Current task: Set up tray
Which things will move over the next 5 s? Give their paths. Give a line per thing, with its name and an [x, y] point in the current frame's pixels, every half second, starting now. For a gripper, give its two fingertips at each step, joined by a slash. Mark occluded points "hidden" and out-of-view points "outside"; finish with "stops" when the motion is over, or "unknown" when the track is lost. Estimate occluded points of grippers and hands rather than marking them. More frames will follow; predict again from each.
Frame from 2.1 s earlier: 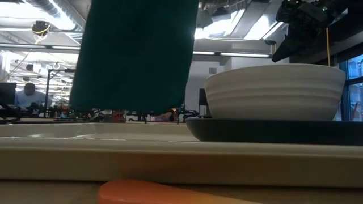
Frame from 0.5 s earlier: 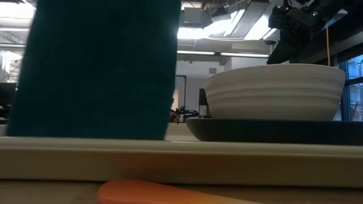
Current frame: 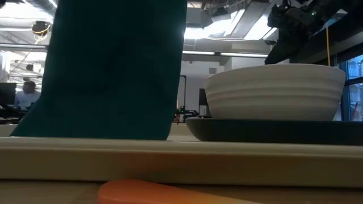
teal cloth napkin: [110, 65] [133, 70] [130, 94] [120, 123] [125, 128] [124, 133] [123, 133] [123, 133] [123, 133] [122, 133] [120, 133]
left gripper: outside outside outside [112, 105]/[117, 103] [119, 117]/[124, 115] [110, 121]/[119, 120] [101, 132]/[112, 129] [97, 136]/[111, 133] [96, 137]/[109, 136] [102, 127]/[114, 126] [85, 106]/[96, 106]

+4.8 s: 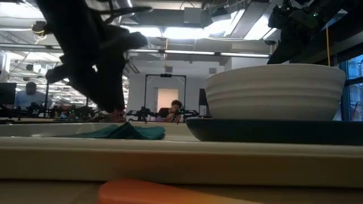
orange-handled spoon: hidden hidden hidden hidden hidden hidden hidden hidden [5, 105] [62, 84] [76, 90]
left gripper: [110, 113]/[121, 112] [48, 97]/[58, 99] [17, 89]/[24, 90] outside outside outside outside outside outside [95, 77]/[102, 75] [95, 90]/[103, 88]

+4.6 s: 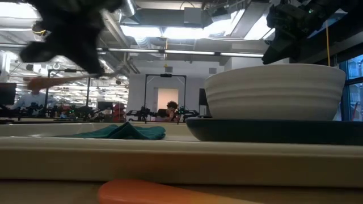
orange-handled spoon: [77, 78] [76, 94] [76, 109] [76, 122] [77, 125] [79, 129] [79, 132] stops
left gripper: [95, 77]/[102, 75] [95, 93]/[103, 91] [95, 108]/[103, 107] [95, 121]/[104, 121] [94, 124]/[103, 124] [93, 127]/[102, 127] [92, 129]/[101, 129] [98, 119]/[108, 117] [114, 92]/[125, 90] [137, 80]/[146, 78] [163, 89]/[171, 87]
right gripper: [262, 62]/[265, 64] [262, 65]/[266, 67] [262, 68]/[266, 70] [263, 70]/[267, 72] [263, 70]/[267, 72] [263, 70]/[267, 72] [263, 70]/[267, 72] [263, 71]/[268, 73] [261, 70]/[266, 72] [251, 67]/[255, 69] [243, 65]/[247, 68]

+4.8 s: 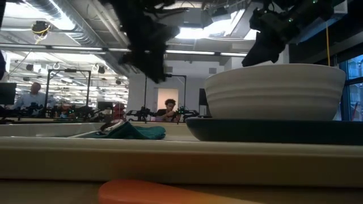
orange-handled fork: hidden hidden hidden hidden hidden hidden hidden [181, 76] [160, 80] [122, 110] [99, 129]
left gripper: [157, 83]/[164, 81] [172, 98]/[181, 96] [188, 112]/[197, 111] [203, 127]/[213, 125] [204, 128]/[212, 127] [206, 128]/[210, 127] [197, 101]/[202, 99] [191, 81]/[196, 79] [174, 86]/[179, 83] [138, 111]/[144, 109] [115, 131]/[122, 128]
right gripper: [242, 64]/[245, 67] [246, 66]/[250, 69] [250, 69]/[254, 71] [254, 71]/[259, 73] [256, 73]/[260, 74] [259, 74]/[263, 75] [261, 76]/[265, 78] [265, 79]/[269, 81] [269, 82]/[274, 83] [272, 84]/[276, 85] [273, 85]/[277, 86]

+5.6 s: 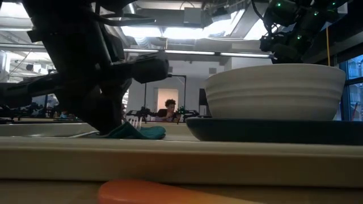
left gripper: [110, 135]/[119, 132] [111, 136]/[120, 132] [111, 136]/[123, 131] [114, 137]/[126, 132] [109, 137]/[123, 131] [137, 91]/[152, 86] outside outside outside outside outside

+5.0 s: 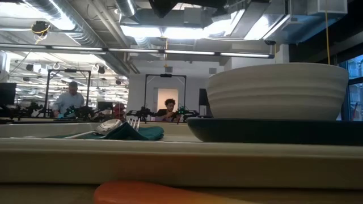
orange-handled knife: [181, 199] [181, 199] [181, 199] [181, 199] [181, 199] [181, 199] [182, 199] [185, 199] [188, 198] stops
beige tray: [182, 155] [182, 155] [182, 155] [182, 155] [182, 155] [182, 155] [182, 154] [181, 152] [181, 150] [180, 147] [179, 145]
dark teal plate: [282, 131] [282, 131] [282, 131] [282, 131] [282, 131] [282, 131] [282, 131] [280, 130] [279, 130] [273, 129] [267, 128]
white ribbed bowl: [277, 93] [277, 93] [277, 93] [277, 93] [277, 93] [277, 93] [277, 93] [274, 94] [271, 95] [265, 97] [259, 98]
left gripper: outside outside outside outside outside outside outside outside outside [192, 203]/[218, 181] [176, 203]/[194, 185]

